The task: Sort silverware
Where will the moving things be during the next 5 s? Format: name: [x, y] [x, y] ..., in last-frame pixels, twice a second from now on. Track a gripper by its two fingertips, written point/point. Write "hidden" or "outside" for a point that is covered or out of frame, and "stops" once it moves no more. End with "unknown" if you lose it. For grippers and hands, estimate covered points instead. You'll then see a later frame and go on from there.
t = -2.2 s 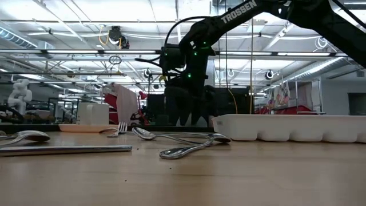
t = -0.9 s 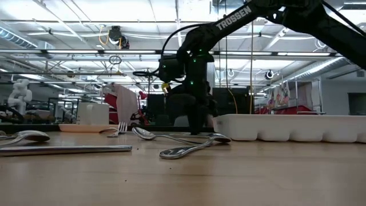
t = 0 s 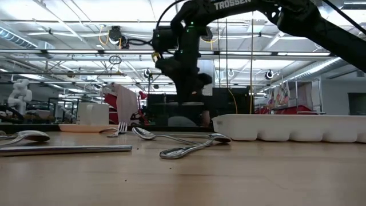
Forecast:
silver knife: [189, 104] [198, 68] [217, 30] hidden hidden hidden [253, 38] [255, 65] [257, 93] [259, 116] hidden
robot's right gripper: [183, 104]/[183, 104] [187, 63]/[187, 63] [214, 31]/[214, 31] [229, 20]/[229, 20] [237, 14]/[237, 14] [250, 4]/[250, 4] [253, 42]/[253, 42] [247, 83]/[247, 83] [250, 103]/[250, 103] [256, 119]/[256, 119] [260, 132]/[260, 132]

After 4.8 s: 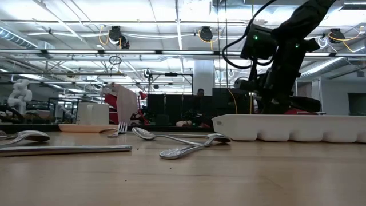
robot's right gripper: [260, 131]/[260, 131] [256, 131]/[263, 133] [249, 128]/[262, 132] [249, 117]/[261, 119] [253, 104]/[263, 105] [226, 67]/[233, 70] [191, 40]/[195, 46] [171, 98]/[177, 100] [151, 113]/[164, 116] [153, 143]/[167, 143] [164, 148]/[165, 148]

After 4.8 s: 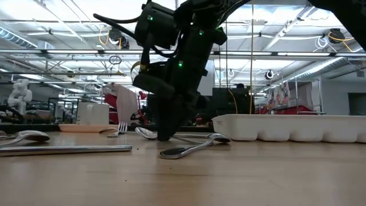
silver spoon: [168, 137] [163, 136] [152, 90] [160, 39] [173, 32] [176, 35] [180, 38] [174, 47] [147, 59] [137, 73] [179, 92]
robot's right gripper: [163, 148]/[165, 148] [157, 139]/[158, 139] [143, 92]/[143, 92] [150, 43]/[150, 43] [163, 34]/[163, 34] [197, 53]/[197, 53] [199, 56]/[199, 56] [155, 35]/[155, 35] [140, 61]/[140, 61] [114, 65]/[114, 65] [165, 88]/[165, 88]

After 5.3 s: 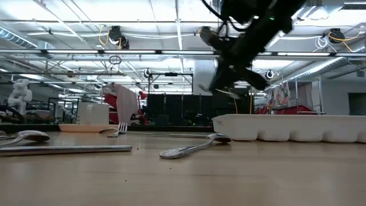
silver spoon: [219, 92] [266, 104] [277, 117] hidden hidden hidden hidden hidden hidden hidden hidden
robot's left gripper: outside outside outside outside outside outside outside outside [121, 51]/[121, 50] [139, 93]/[137, 93] [119, 123]/[115, 122]
robot's right gripper: [207, 90]/[207, 90] [259, 105]/[259, 105] [271, 118]/[271, 118] [278, 128]/[278, 128] [283, 129]/[283, 129] [277, 128]/[285, 130] [272, 116]/[281, 119] [267, 88]/[274, 93] [266, 84]/[272, 88] stops

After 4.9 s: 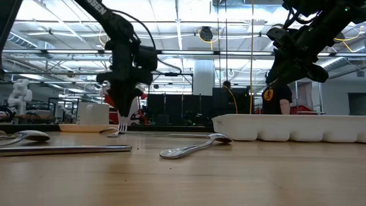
silver fork: [125, 132] [125, 132] [125, 132] [122, 132] [120, 130] [117, 128] [124, 114] [168, 68] [200, 38] hidden hidden
robot's left gripper: [124, 117]/[121, 116] [112, 133]/[109, 134] [123, 121]/[120, 122] [117, 130]/[114, 130] [112, 134]/[112, 134] [106, 132]/[105, 132] [115, 116]/[115, 116] [181, 75]/[181, 75] [211, 13]/[211, 12] outside outside
robot's right gripper: [266, 84]/[272, 88] [267, 83]/[272, 88] [266, 83]/[271, 88] [267, 84]/[272, 88] [267, 84]/[272, 88] [266, 83]/[271, 88] [266, 83]/[271, 87] [256, 73]/[260, 78] [244, 52]/[249, 57] outside/[244, 5] outside

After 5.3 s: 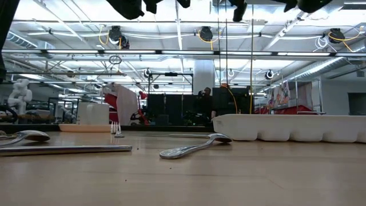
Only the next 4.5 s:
silver fork: hidden hidden hidden hidden [257, 14] [271, 58] [278, 88] [287, 106] [308, 111] [307, 109]
robot's left gripper: outside outside outside outside [179, 0]/outside [170, 4]/outside [166, 4]/outside [164, 6]/outside [164, 7]/outside [164, 10]/outside
robot's right gripper: outside outside outside outside [270, 17]/[270, 17] [292, 49]/[292, 49] [282, 84]/[282, 84] [283, 90]/[283, 90] [303, 97]/[303, 97] [299, 95]/[299, 95]

